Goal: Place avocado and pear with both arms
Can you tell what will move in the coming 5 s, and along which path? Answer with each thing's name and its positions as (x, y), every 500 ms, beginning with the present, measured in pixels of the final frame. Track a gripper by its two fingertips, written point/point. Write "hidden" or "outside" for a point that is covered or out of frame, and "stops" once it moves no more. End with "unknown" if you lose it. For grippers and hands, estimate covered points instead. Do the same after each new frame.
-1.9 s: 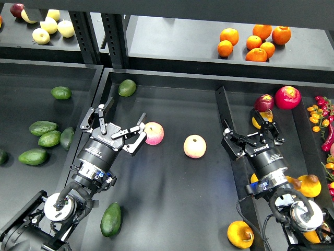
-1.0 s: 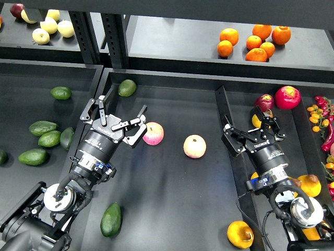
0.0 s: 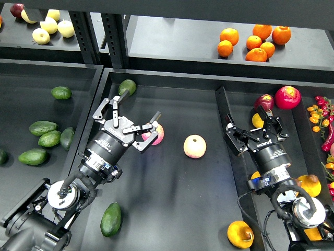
robot's left gripper: (137, 96)/(164, 116) (162, 105)/(173, 139) (175, 110)/(167, 142) (172, 128)/(147, 147) (155, 157)/(125, 160) (139, 187)/(110, 181) (124, 194)/(95, 186) (117, 194)/(89, 188) (113, 197)/(84, 192) (112, 200)/(84, 195) (113, 201)/(85, 197)
robot's right gripper: (257, 113)/(229, 120) (268, 111)/(240, 115) (282, 93)/(252, 96) (282, 77)/(252, 81) (277, 71)/(248, 75) (277, 66)/(247, 70) (276, 60)/(245, 64) (269, 58)/(239, 63) (267, 58)/(237, 63) (267, 48)/(236, 55) (251, 50)/(221, 59)

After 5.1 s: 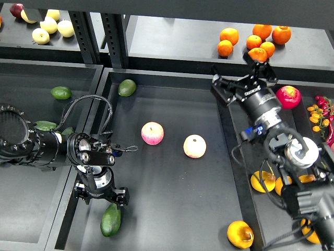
dark green avocado: (111, 220) (111, 220) (111, 220) (111, 220) (108, 223) (108, 219) (104, 140) (69, 121) (49, 144) (45, 154) (44, 166)
robot's left gripper: (113, 202)/(85, 197) (116, 205)/(88, 202) (118, 211)/(89, 208) (113, 216)/(93, 214) (113, 219)/(110, 219) (132, 187)/(129, 187) (107, 134)/(103, 135) (63, 115)/(59, 118) (44, 138)/(39, 142) (39, 153)/(33, 156) (41, 161)/(32, 167)
robot's right gripper: (248, 56)/(218, 66) (238, 78)/(210, 89) (238, 80)/(210, 90) (238, 80)/(210, 91) (239, 81)/(211, 92) (238, 81)/(211, 92) (236, 102)/(209, 113) (244, 111)/(218, 123) (248, 112)/(222, 125) stops

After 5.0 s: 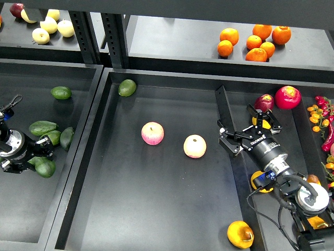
dark green avocado: (44, 166) (43, 166) (41, 165) (42, 164) (60, 161) stops
robot's left gripper: (41, 161)/(32, 167) (42, 159)/(28, 168) (42, 155)/(23, 165) (43, 147)/(15, 160) (63, 93)/(44, 114) (76, 78)/(73, 107) (129, 93)/(140, 121) (132, 98)/(150, 122) (116, 108)/(137, 129) (106, 123)/(129, 139) (104, 132)/(126, 147)
robot's right gripper: (249, 113)/(223, 125) (249, 114)/(223, 126) (249, 114)/(222, 126) (249, 113)/(222, 125) (251, 112)/(224, 124) (258, 110)/(230, 122) (270, 119)/(243, 133) (282, 117)/(259, 139) (264, 128)/(258, 159) (247, 150)/(255, 180) (234, 166)/(251, 193)

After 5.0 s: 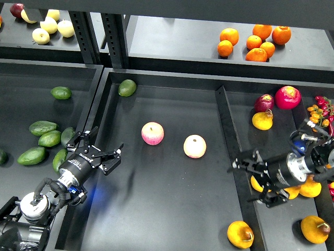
yellow pear: (241, 234) (241, 234) (241, 234) (241, 234) (241, 234) (244, 236) (237, 219) (227, 199) (279, 197) (285, 211) (290, 223)
robot's left gripper: (104, 132)/(126, 147) (108, 132)/(130, 148) (111, 133)/(132, 149) stops
robot's right gripper: (234, 164)/(251, 191) (233, 192)/(257, 213) (239, 208)/(266, 223) (234, 212)/(261, 225) (239, 218)/(262, 229) (243, 225)/(257, 232) (239, 218)/(247, 223) (234, 186)/(241, 192) (284, 187)/(291, 194) (291, 206)/(299, 214) (297, 219)/(307, 228)

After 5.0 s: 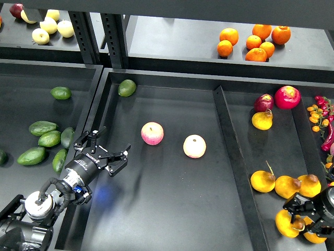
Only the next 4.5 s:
yellow pear: (290, 223) (290, 230) stops
robot's left gripper: (111, 132)/(133, 149) (112, 132)/(133, 149) (111, 133)/(133, 149) (111, 135)/(133, 151) (111, 140)/(132, 156) (115, 129)/(136, 147) (115, 108)/(139, 127) (99, 107)/(125, 123) (110, 115)/(135, 133) (132, 126)/(155, 148)
robot's right gripper: (298, 220)/(307, 229) (291, 214)/(304, 226) (288, 207)/(313, 230) (299, 201)/(321, 229) (267, 146)/(267, 178) (248, 127)/(233, 155) (245, 113)/(221, 131) (244, 127)/(218, 139) (231, 135)/(205, 150) (226, 132)/(200, 149)

